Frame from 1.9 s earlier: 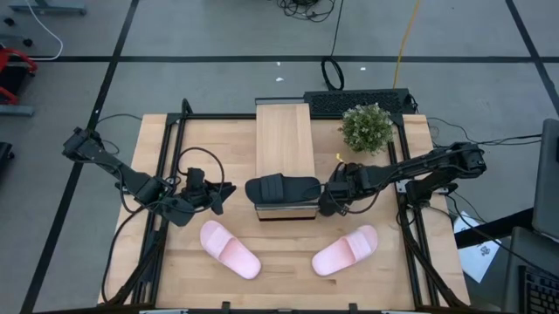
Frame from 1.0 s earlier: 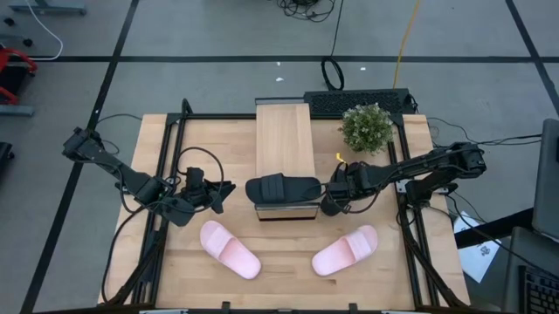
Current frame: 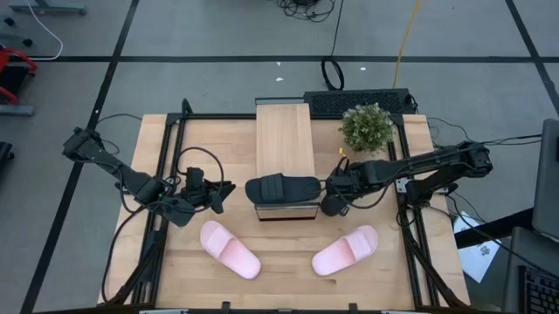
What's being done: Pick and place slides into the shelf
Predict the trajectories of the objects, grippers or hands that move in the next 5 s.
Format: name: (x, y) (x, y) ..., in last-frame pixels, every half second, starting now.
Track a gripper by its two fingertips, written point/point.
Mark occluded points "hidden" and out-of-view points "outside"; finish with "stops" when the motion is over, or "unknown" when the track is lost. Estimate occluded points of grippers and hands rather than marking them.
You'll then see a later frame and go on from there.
robot's right gripper: (344, 191)/(344, 191) (349, 198)/(353, 193) (351, 193)/(355, 188) (354, 189)/(359, 185) (356, 185)/(356, 185) (352, 189)/(352, 189) (362, 188)/(362, 188) (364, 195)/(365, 193) (362, 193)/(369, 185) (354, 194)/(363, 185) (360, 195)/(368, 185)

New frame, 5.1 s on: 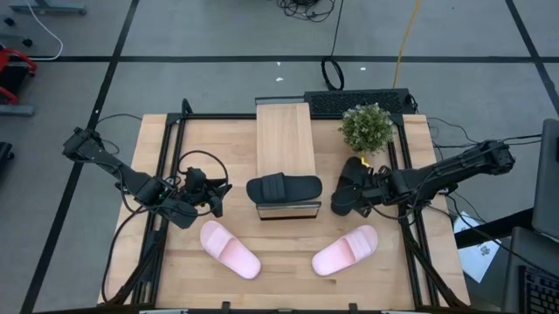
black slide sandal: (348, 186) (348, 186) (349, 183) (352, 186) (354, 197) (370, 199) (349, 162) (326, 144) (308, 133) (291, 137) (285, 147)
robot's left gripper: (228, 180)/(233, 185) (227, 179)/(232, 183) (227, 179)/(232, 183) (227, 178)/(232, 183) (227, 179)/(232, 183) (228, 179)/(232, 183) (232, 180)/(236, 184) (235, 172)/(236, 177) (234, 166)/(236, 171) (235, 155)/(237, 160) (229, 147)/(233, 150)
robot's right gripper: (361, 194)/(369, 184) (359, 184)/(366, 174) (357, 177)/(364, 169) (360, 173)/(361, 172) (359, 186)/(359, 186) (368, 185)/(368, 185) (348, 139)/(348, 139) (318, 126)/(318, 126) (300, 120)/(300, 120) (277, 123)/(277, 123) (273, 138)/(273, 138)

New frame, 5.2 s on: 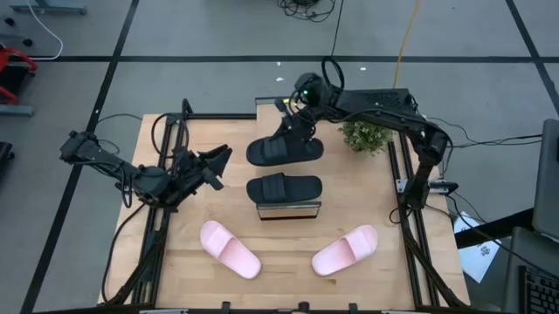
black slide sandal: (285, 151) (283, 155) (282, 158) (280, 160) (279, 159) (283, 157) (282, 156) (279, 156) (278, 158) stops
robot's right gripper: (271, 141)/(271, 141) (266, 144)/(266, 144) (270, 149)/(270, 149) (267, 153)/(267, 153) (268, 148)/(268, 148) (269, 148)/(269, 148) (270, 148)/(270, 148) (266, 148)/(266, 148) (265, 147)/(265, 147) (265, 152)/(265, 152) (265, 153)/(265, 153)

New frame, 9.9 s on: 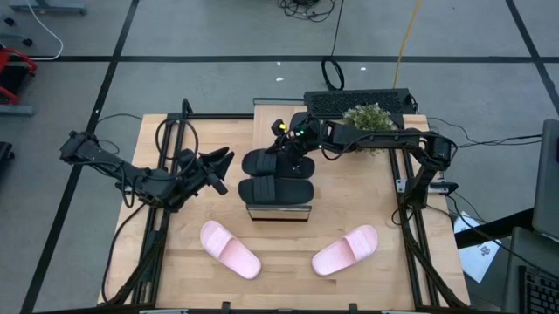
robot's left gripper: (229, 149)/(235, 153) (229, 149)/(235, 153) (229, 149)/(235, 153) (229, 149)/(235, 153) (229, 149)/(235, 153) (229, 149)/(235, 153) (229, 149)/(235, 153) (231, 151)/(236, 156) (233, 171)/(236, 178) (224, 200)/(225, 207) (212, 227)/(213, 230)
robot's right gripper: (267, 156)/(265, 151) (267, 156)/(265, 152) (267, 156)/(265, 152) (269, 156)/(264, 148) (271, 156)/(266, 148) (275, 156)/(270, 148) (277, 153)/(273, 145) (293, 146)/(289, 138) (319, 170)/(317, 160) (336, 210)/(336, 199) (340, 231)/(338, 218)

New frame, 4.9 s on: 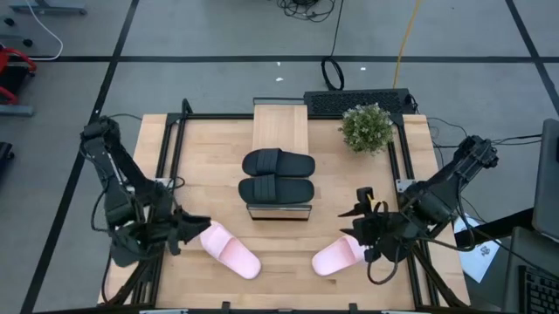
pink slide sandal: (231, 249) (231, 249) (231, 249) (231, 249) (231, 249) (231, 250) (231, 250) (233, 252) (235, 254) (237, 263) (224, 185)
robot's left gripper: (212, 220)/(212, 225) (200, 229)/(202, 230) (205, 238)/(209, 240) (206, 239)/(212, 241) (208, 236)/(214, 239) (213, 241)/(217, 243) (214, 240)/(218, 242) (216, 240)/(220, 242) (224, 249)/(224, 250) (222, 255)/(222, 255) (208, 183)/(208, 183)
robot's right gripper: (341, 229)/(340, 217) (333, 224)/(332, 212) (328, 221)/(328, 209) (326, 223)/(326, 210) (325, 223)/(325, 210) (324, 223)/(324, 210) (324, 223)/(324, 210) (324, 221)/(324, 208) (323, 221)/(323, 208) (324, 222)/(324, 209) (325, 199)/(328, 186)

